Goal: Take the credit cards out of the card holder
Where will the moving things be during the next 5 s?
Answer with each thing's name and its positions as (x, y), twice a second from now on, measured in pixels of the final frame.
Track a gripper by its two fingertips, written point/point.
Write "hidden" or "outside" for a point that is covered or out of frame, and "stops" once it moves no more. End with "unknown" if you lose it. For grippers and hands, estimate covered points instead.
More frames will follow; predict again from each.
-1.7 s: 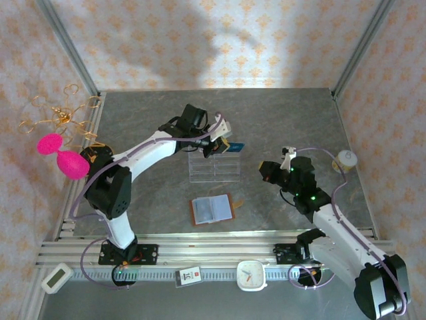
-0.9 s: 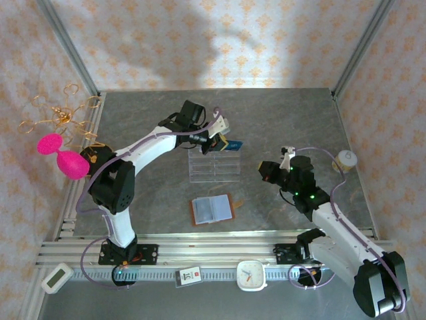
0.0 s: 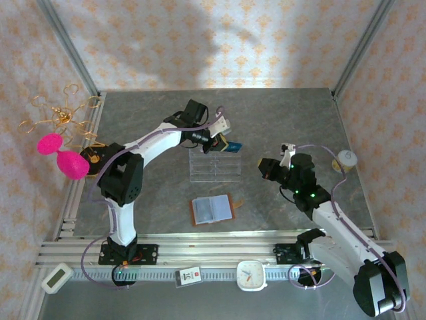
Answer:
robot's left gripper: (227, 145)/(227, 145) (226, 144)/(226, 144) (225, 138)/(227, 142) (222, 134)/(227, 141) (184, 160)/(191, 162) (178, 173)/(185, 172) (189, 193)/(189, 193) (205, 208)/(205, 208) (226, 210)/(226, 210) (203, 193)/(203, 193) (199, 201)/(199, 201)
robot's right gripper: (260, 161)/(260, 161) (260, 160)/(260, 160) (258, 160)/(260, 161) (231, 183)/(237, 182) (201, 209)/(208, 204) (201, 209)/(205, 206) (209, 203)/(209, 203) (211, 199)/(215, 198) (226, 193)/(232, 192) (212, 198)/(217, 198) (210, 206)/(213, 206)

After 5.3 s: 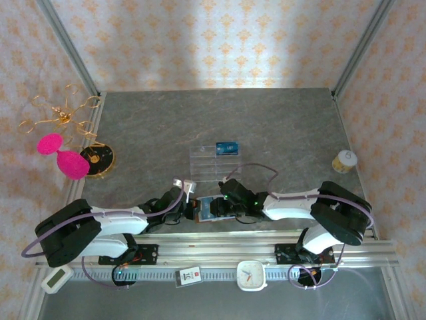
blue credit card: (207, 209) (209, 209) (211, 208) (213, 207) (214, 206) (215, 205) (216, 200) (214, 181) (212, 163) (209, 151) (205, 151)
robot's left gripper: (201, 203)/(201, 203) (202, 210)/(202, 210) (204, 208)/(204, 208) (202, 208)/(202, 208) (208, 206)/(208, 206) (209, 206)/(209, 206) (209, 206)/(209, 206) (209, 186)/(215, 188) (199, 159)/(204, 161) (199, 157)/(201, 159) (197, 156)/(197, 156)
robot's right gripper: (211, 208)/(215, 208) (213, 205)/(216, 205) (217, 209)/(217, 209) (221, 207)/(221, 207) (221, 207)/(221, 207) (220, 206)/(223, 206) (226, 202)/(226, 202) (233, 185)/(233, 185) (224, 157)/(224, 157) (212, 154)/(212, 154) (209, 156)/(209, 156)

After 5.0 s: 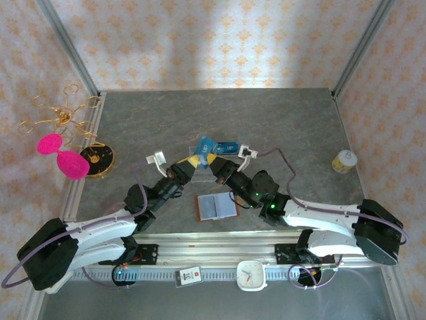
blue credit card: (205, 151) (218, 146) (231, 140) (233, 142) (232, 143) (231, 144) (230, 144) (228, 147) stops
robot's left gripper: (197, 156)/(197, 156) (209, 140)/(209, 140) (225, 138)/(225, 138) (228, 139)/(228, 139) (228, 138)/(228, 138) (228, 141)/(228, 141) (226, 140)/(227, 140) (226, 133)/(228, 136) (215, 135)/(220, 140) (180, 168)/(186, 169) (179, 174)/(184, 174)
robot's right gripper: (209, 156)/(209, 156) (246, 148)/(248, 148) (259, 156)/(260, 157) (259, 157)/(260, 157) (259, 154)/(261, 155) (259, 154)/(260, 154) (259, 153)/(260, 154) (259, 153)/(261, 154) (225, 182)/(231, 181) (201, 207)/(208, 203) (206, 203)/(206, 203)

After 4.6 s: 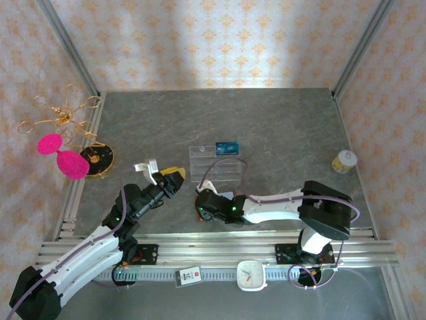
blue credit card: hidden hidden (202, 212) (201, 212) (201, 211) (202, 209) (202, 206) (203, 205) stops
robot's left gripper: (178, 168)/(184, 169) (182, 178)/(185, 178) (195, 199)/(195, 199) (219, 201)/(219, 201) (214, 194)/(214, 194) (191, 206)/(191, 206) (195, 196)/(195, 196) (196, 198)/(196, 198) (196, 195)/(196, 195) (202, 193)/(202, 193) (201, 191)/(201, 191)
robot's right gripper: (201, 207)/(208, 202) (206, 203)/(206, 203) (208, 200)/(208, 200) (219, 194)/(225, 193) (225, 194)/(229, 194) (217, 201)/(219, 200) (217, 202)/(222, 201) (203, 201)/(208, 201) (207, 200)/(212, 200) (210, 198)/(214, 198) (212, 200)/(216, 200)

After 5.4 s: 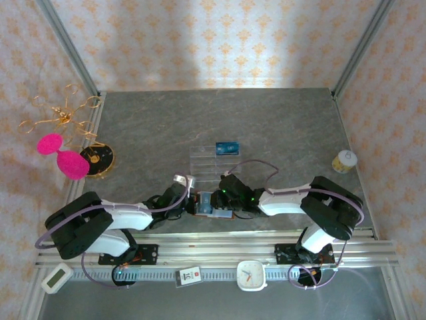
blue credit card: (206, 203) (208, 205) (210, 206) (211, 207) (210, 207) (211, 206) (212, 206) (215, 205) stops
robot's left gripper: (200, 197)/(200, 197) (200, 200)/(200, 200) (203, 197)/(204, 197) (208, 202)/(208, 202) (208, 202)/(208, 202) (206, 200)/(206, 200) (206, 203)/(206, 203) (204, 204)/(204, 204) (209, 203)/(209, 203) stops
robot's right gripper: (212, 200)/(215, 200) (216, 200)/(216, 200) (216, 199)/(222, 200) (217, 201)/(220, 202) (221, 202)/(221, 202) (220, 204)/(222, 204) (218, 205)/(219, 205) (223, 203)/(223, 203) (221, 203)/(226, 204) (220, 201)/(224, 202) (218, 197)/(223, 198)

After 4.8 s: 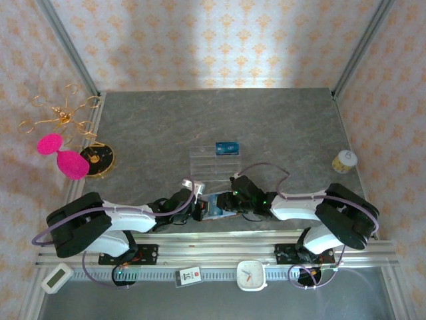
blue credit card: (216, 205) (215, 205) (215, 205) (215, 204) (223, 203) (225, 188) (220, 171) (219, 163) (224, 155) (230, 147) (234, 142)
robot's left gripper: (208, 204)/(208, 204) (208, 199)/(208, 199) (208, 199)/(208, 199) (209, 198)/(209, 198) (210, 199)/(210, 199) (206, 178)/(212, 180) (203, 169)/(210, 173) (205, 169)/(209, 172) (206, 170)/(206, 170) (213, 154)/(213, 154) (223, 144)/(223, 144)
robot's right gripper: (218, 201)/(223, 202) (218, 192)/(224, 193) (218, 196)/(224, 196) (216, 196)/(219, 196) (226, 195)/(226, 195) (229, 179)/(229, 179) (225, 160)/(225, 160) (222, 156)/(222, 156) (218, 157)/(218, 157) (240, 153)/(243, 154) (256, 158)/(258, 159)

